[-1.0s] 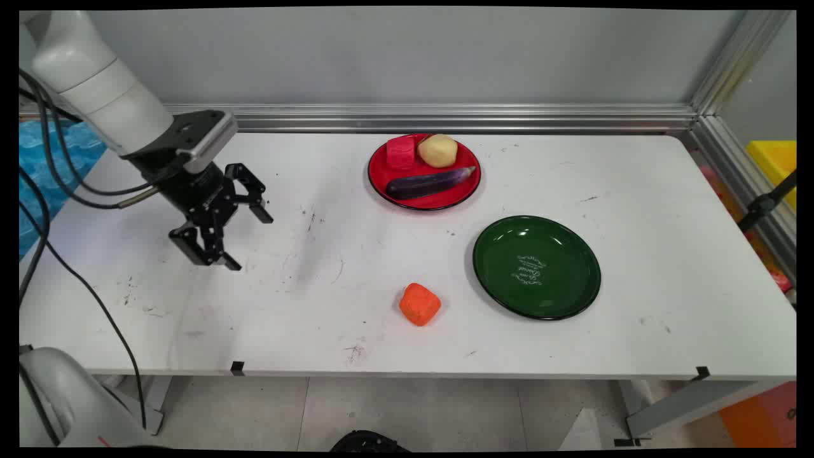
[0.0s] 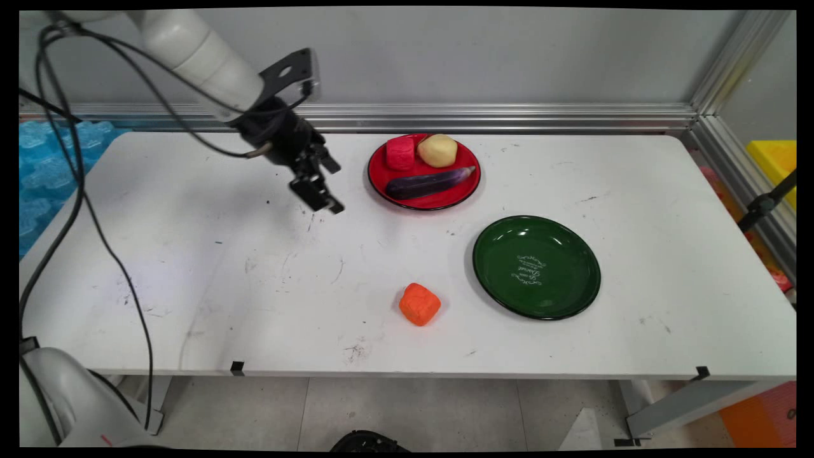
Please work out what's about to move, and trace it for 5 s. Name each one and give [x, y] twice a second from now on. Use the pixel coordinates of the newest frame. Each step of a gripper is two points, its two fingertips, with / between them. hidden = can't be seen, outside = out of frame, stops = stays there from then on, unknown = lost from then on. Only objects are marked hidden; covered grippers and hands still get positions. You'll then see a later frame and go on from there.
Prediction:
purple eggplant: [429, 184] [429, 184] [429, 184] [429, 184] [429, 184] [428, 183] [423, 178] [417, 162] [399, 159] [386, 183] [388, 210]
black robot gripper: [340, 210]/[337, 169] [384, 196]/[375, 163] [415, 192]/[403, 162] [438, 195]/[424, 166] [446, 198]/[433, 173] [442, 193]/[436, 178] [436, 188]/[429, 173] [429, 174]/[423, 158] [410, 174]/[405, 158] [391, 199]/[390, 181] [391, 228]/[391, 209]

